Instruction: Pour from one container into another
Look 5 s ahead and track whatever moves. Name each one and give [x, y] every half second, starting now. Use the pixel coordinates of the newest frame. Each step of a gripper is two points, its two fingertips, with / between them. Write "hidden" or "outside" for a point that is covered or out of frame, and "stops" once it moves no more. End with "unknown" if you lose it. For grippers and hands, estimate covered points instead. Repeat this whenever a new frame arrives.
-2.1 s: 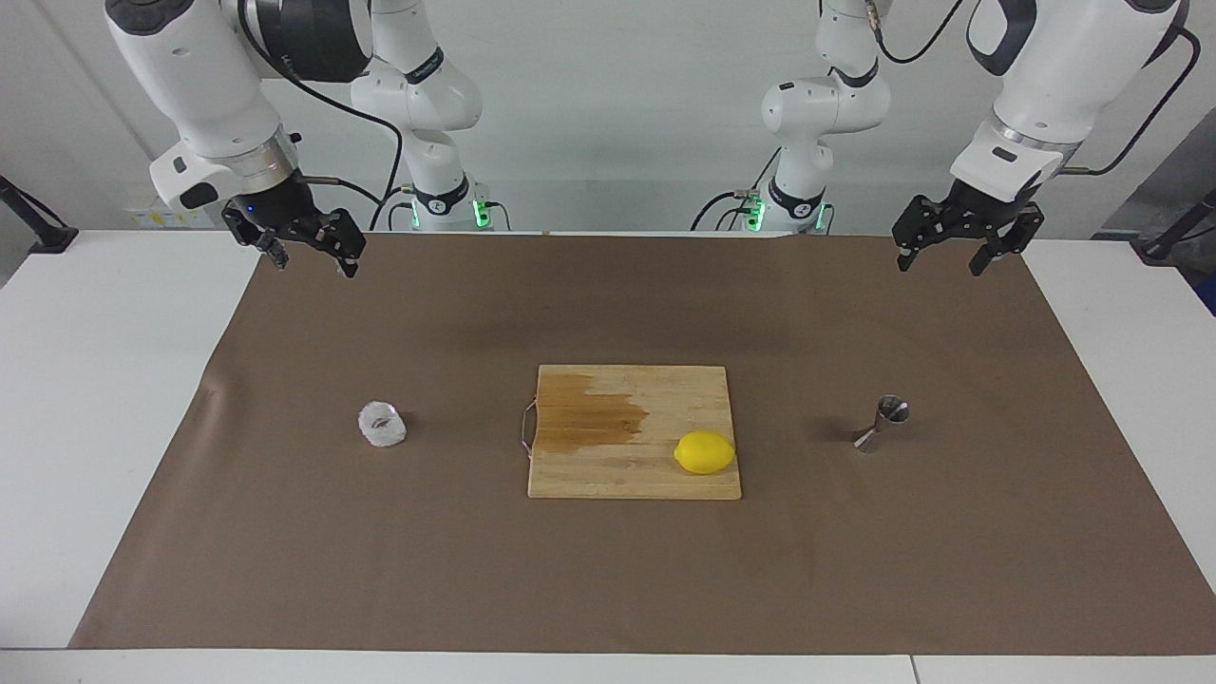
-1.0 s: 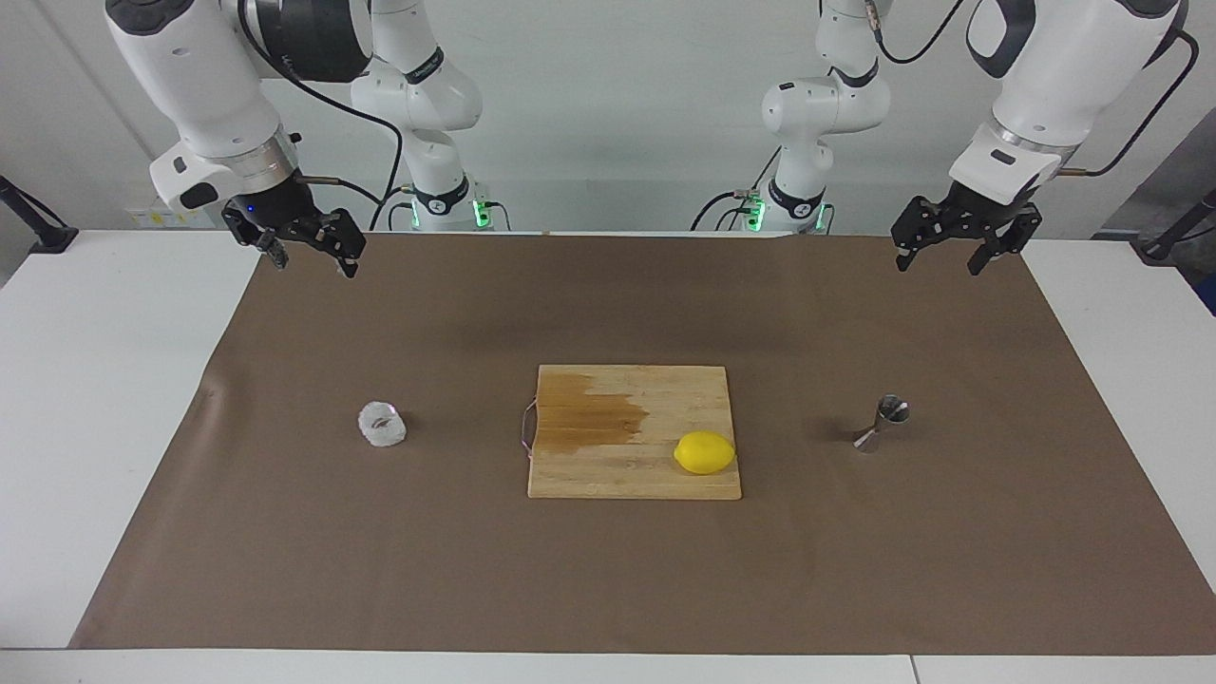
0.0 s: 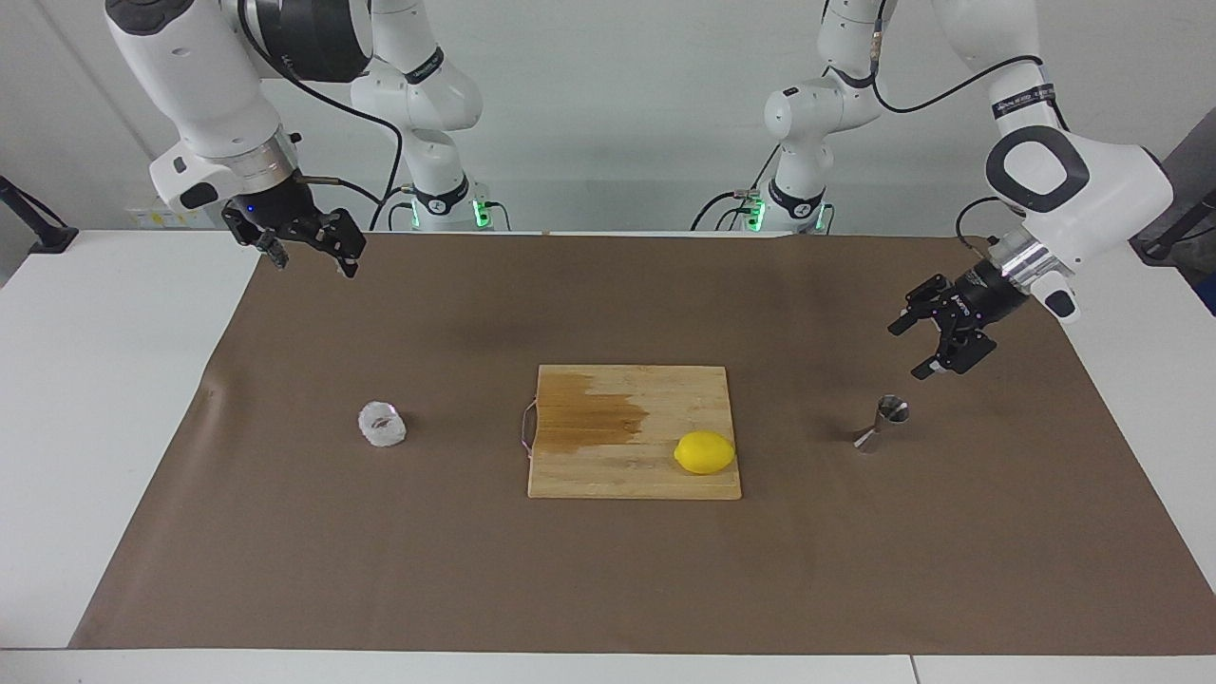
robot's left gripper: [919, 374]/[896, 334] [940, 401]/[892, 361] [930, 406]/[880, 371] [913, 419]/[862, 386] [917, 420]/[866, 388] [925, 422]/[873, 391] [930, 426]/[876, 398] [923, 427]/[872, 401] [919, 428]/[876, 406] [910, 427]/[881, 413] [912, 428]/[883, 413]

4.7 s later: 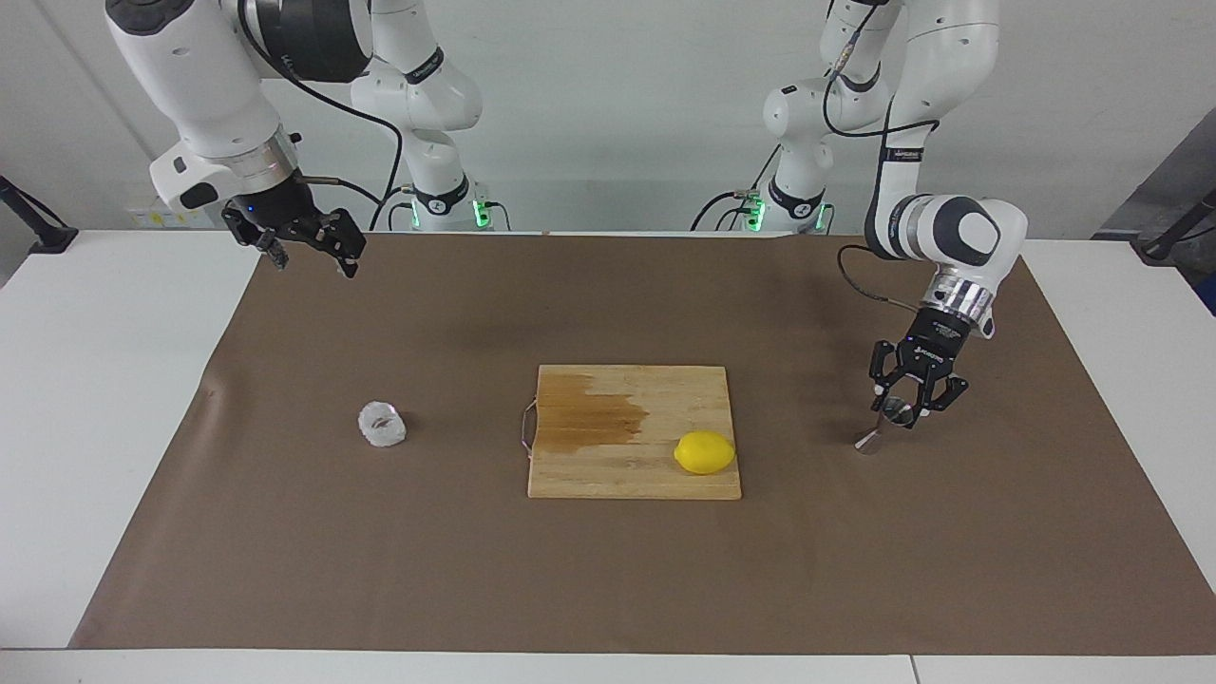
metal jigger: [884, 426] [882, 429] [830, 419] [765, 404] [680, 383] [622, 389] [597, 399] stops
robot's left gripper: [910, 427]/[881, 413] [913, 430]/[883, 415] [840, 420]/[810, 402] [755, 395]/[726, 374] [661, 377]/[634, 357] [620, 402]/[597, 381] [603, 406]/[581, 385] [606, 407]/[583, 387] [626, 413]/[583, 377] [631, 407]/[584, 372] [661, 418]/[613, 377]
robot's right gripper: [286, 263]/[350, 271] [286, 263]/[350, 271] [286, 263]/[350, 271] [286, 263]/[350, 271] [286, 263]/[350, 271] [286, 263]/[350, 271] [286, 263]/[350, 271] [287, 257]/[351, 265] [285, 258]/[350, 260] [266, 311]/[327, 279] [278, 377]/[319, 332]

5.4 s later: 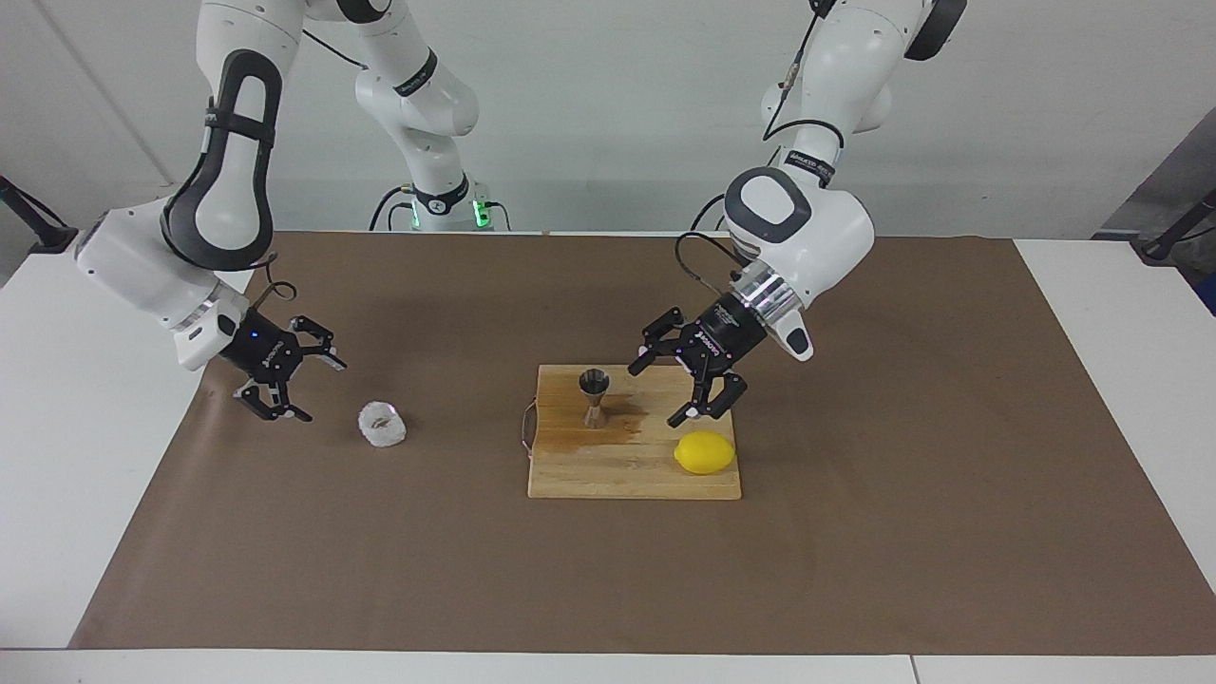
small translucent cup: [382, 424] [382, 424] [382, 424] [382, 424] [386, 426] [411, 415] [467, 385] [515, 368] [550, 363] [561, 370] [563, 373]
robot's left gripper: [674, 424]/[634, 377] [697, 408]/[685, 362] [750, 391]/[765, 352] [814, 380]/[854, 361] [889, 362]/[947, 358] [925, 331]/[989, 326] [951, 291]/[1020, 282] [944, 254]/[1012, 249] [936, 250]/[1002, 246] stops
robot's right gripper: [308, 415]/[340, 367] [351, 442]/[376, 395] [372, 453]/[395, 406] [378, 456]/[401, 410] [387, 450]/[400, 424] [413, 447]/[425, 421] [472, 406]/[482, 378] [509, 394]/[516, 366] [544, 392]/[549, 367] [560, 398]/[559, 375] [556, 401]/[550, 380]

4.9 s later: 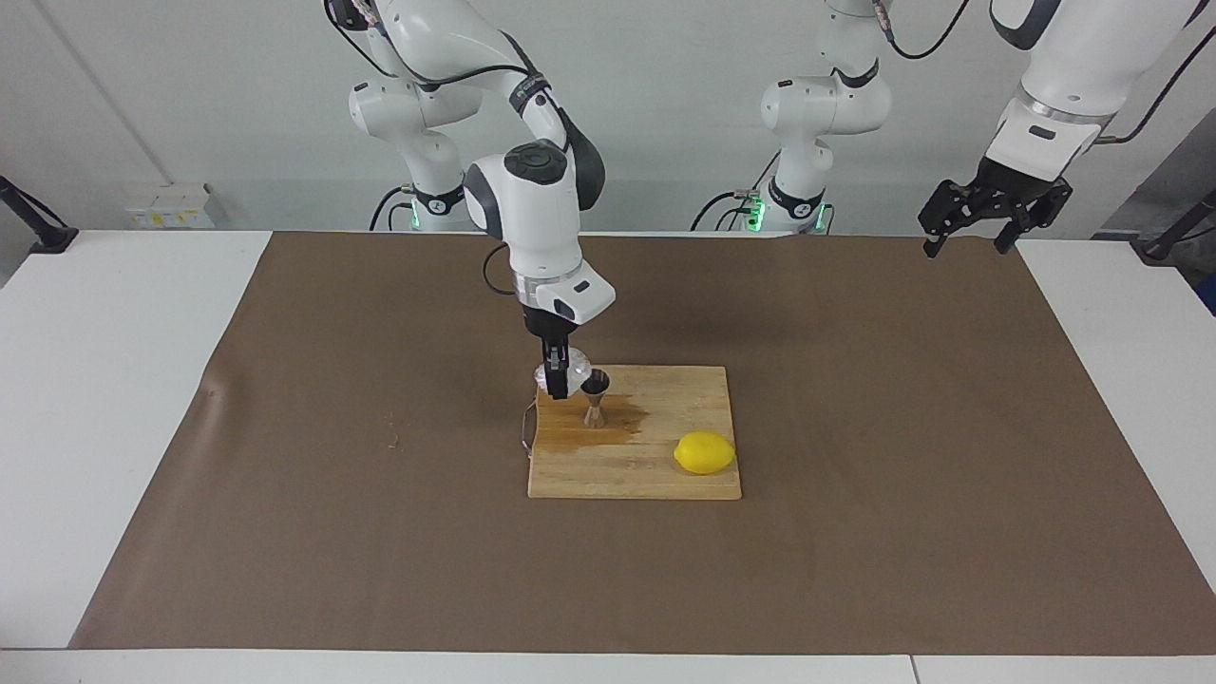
small translucent cup: [564, 372] [555, 378] [555, 378] [562, 381] [564, 382] [565, 384] [565, 384] [560, 383] [558, 383] [540, 392] [494, 403]
robot's right gripper: [556, 401]/[551, 380] [555, 402]/[547, 382] [560, 401]/[550, 382] [566, 403]/[556, 384] [566, 408]/[555, 390] [568, 408]/[557, 389] [568, 408]/[558, 389] [563, 407]/[554, 388] [564, 402]/[559, 383] [535, 419]/[536, 396] [483, 432]/[488, 407]

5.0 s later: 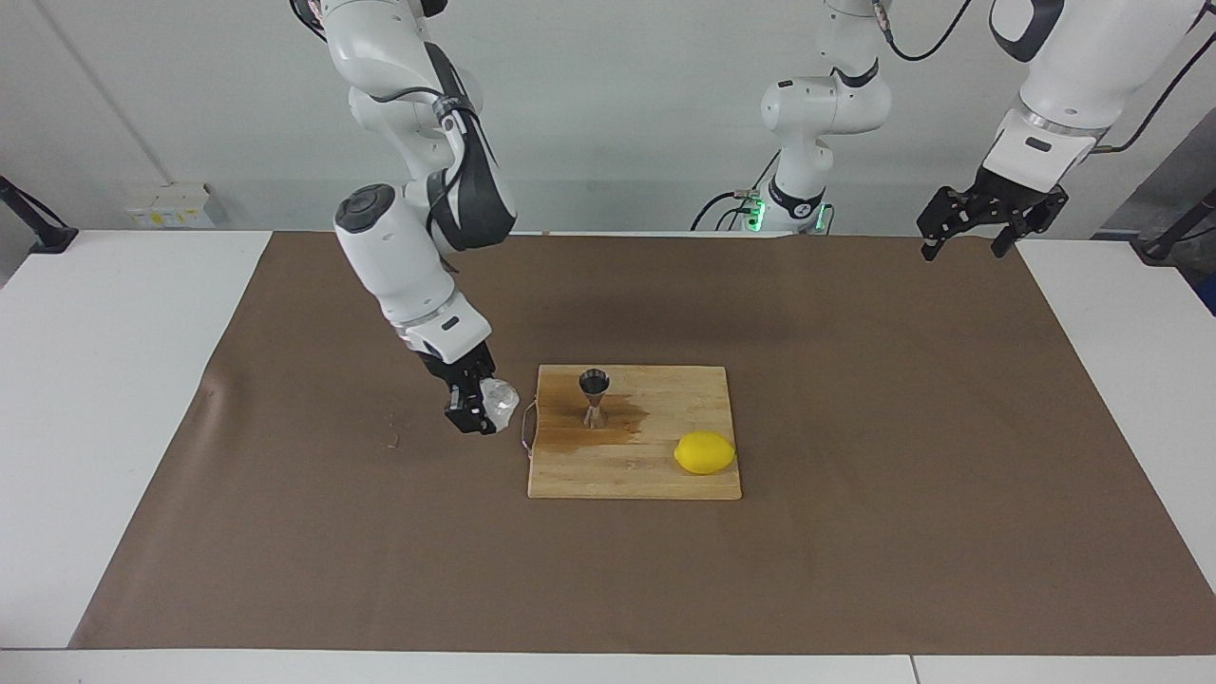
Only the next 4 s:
small translucent cup: [494, 403] [459, 407] [382, 416] stops
robot's right gripper: [484, 432]/[489, 407] [383, 433]/[394, 409] [382, 439]/[392, 416] [374, 444]/[391, 402] [351, 408]/[380, 362] [355, 388]/[403, 359] [335, 337]/[393, 332] [290, 258]/[354, 261] [275, 253]/[339, 256]

